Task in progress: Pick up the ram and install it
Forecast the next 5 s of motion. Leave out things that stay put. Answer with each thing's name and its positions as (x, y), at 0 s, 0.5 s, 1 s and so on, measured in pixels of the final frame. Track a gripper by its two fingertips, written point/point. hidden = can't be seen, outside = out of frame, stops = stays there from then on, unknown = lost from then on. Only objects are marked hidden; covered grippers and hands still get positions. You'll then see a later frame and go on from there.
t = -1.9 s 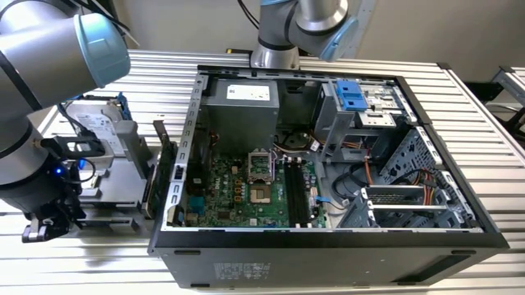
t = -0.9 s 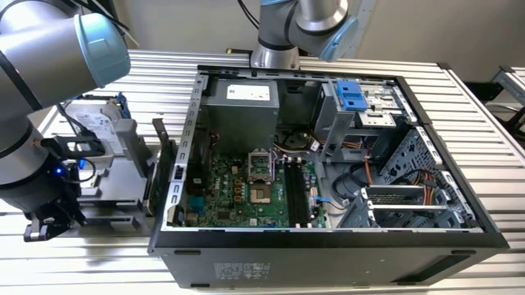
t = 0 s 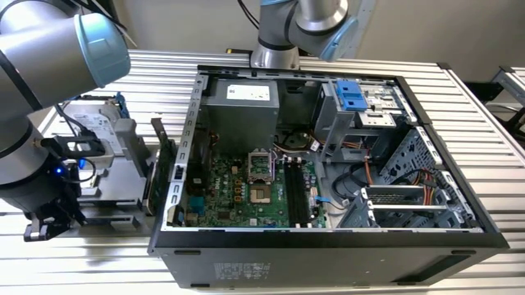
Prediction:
RAM stick: (90, 222) (90, 222) (89, 221) (87, 219) (85, 216) (83, 214) (81, 211) (81, 211) (80, 211) (78, 210) (76, 207)
gripper: (77, 222)/(77, 222) (77, 222)/(77, 222) (77, 222)/(77, 222) (75, 220)/(75, 220) (71, 216)/(71, 216) (69, 214)/(69, 214) (69, 214)/(69, 214) (69, 214)/(69, 214) (69, 213)/(69, 213) (67, 212)/(67, 212) (63, 208)/(63, 208)

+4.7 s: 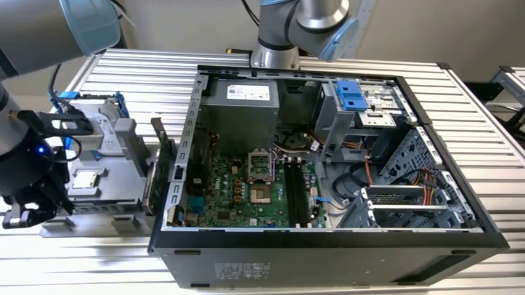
RAM stick: (77, 209) (74, 206) (72, 204) (70, 202) (70, 202) (70, 202) (70, 202) (69, 201) (67, 199) (65, 197) (63, 195)
gripper: (66, 211)/(66, 211) (61, 206)/(61, 206) (57, 203)/(57, 203) (56, 202)/(56, 202) (56, 202)/(56, 202) (56, 203)/(56, 203) (56, 203)/(56, 203) (56, 203)/(56, 203) (55, 202)/(55, 202) (51, 199)/(51, 199) (48, 196)/(48, 196)

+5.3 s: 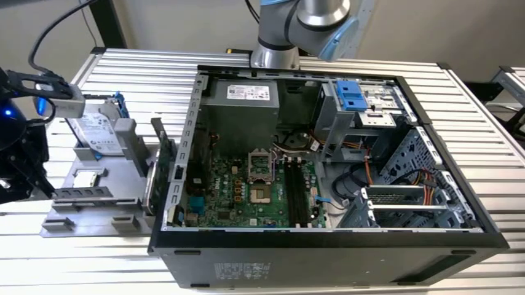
RAM stick: (62, 193) (58, 188) (54, 183) (49, 175) (44, 165) (39, 157) (38, 154) (36, 152) (35, 149) (32, 144) (30, 139)
gripper: (46, 194)/(46, 194) (43, 191)/(43, 191) (36, 184)/(36, 184) (28, 177)/(28, 177) (18, 167)/(18, 167) (7, 156)/(7, 156) outside outside (8, 148)/(8, 148) (17, 148)/(17, 148) (10, 140)/(10, 140)

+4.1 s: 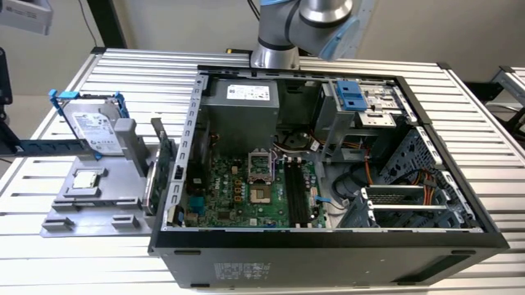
RAM stick: (34, 148) (32, 143) (29, 138) (27, 133) (24, 127) (24, 125) (27, 125) (31, 125) (37, 125) (43, 126) (49, 126)
gripper: (10, 148)/(10, 148) (16, 147)/(16, 147) (9, 139)/(9, 139) outside outside outside (3, 125)/(3, 125) (10, 125)/(10, 125) (17, 125)/(17, 125) (24, 125)/(24, 125) (32, 126)/(32, 126)

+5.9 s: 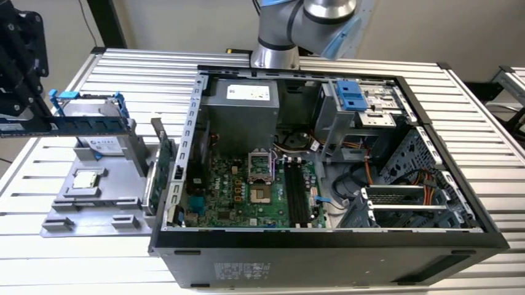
RAM stick: (60, 126) (66, 126) (74, 127) (81, 127) (89, 127) (97, 127) (104, 127) (112, 127) (119, 127) (125, 127) (131, 128)
gripper: (45, 126)/(45, 126) (52, 126)/(52, 126) (60, 126)/(60, 126) (68, 126)/(68, 126) (76, 127)/(76, 127) (83, 127)/(83, 127) (91, 127)/(91, 127) (98, 127)/(98, 127) (105, 127)/(105, 127) (111, 127)/(111, 127) (118, 127)/(118, 127)

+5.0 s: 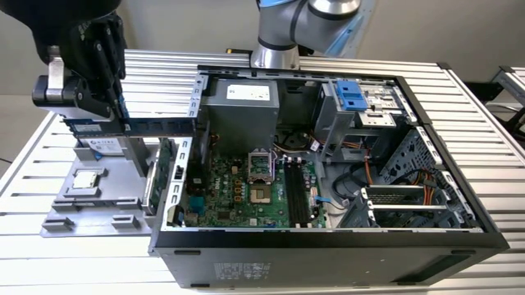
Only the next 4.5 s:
RAM stick: (131, 128) (138, 128) (144, 129) (151, 129) (157, 129) (161, 129) (162, 129) (167, 130) (173, 130) (176, 130)
gripper: (118, 127)/(118, 127) (131, 128)/(131, 128) (136, 128)/(136, 128) (137, 128)/(137, 128) (143, 128)/(143, 128) (145, 128)/(145, 128) (146, 128)/(146, 128) (152, 128)/(152, 128) (157, 128)/(157, 128) (162, 128)/(162, 128)

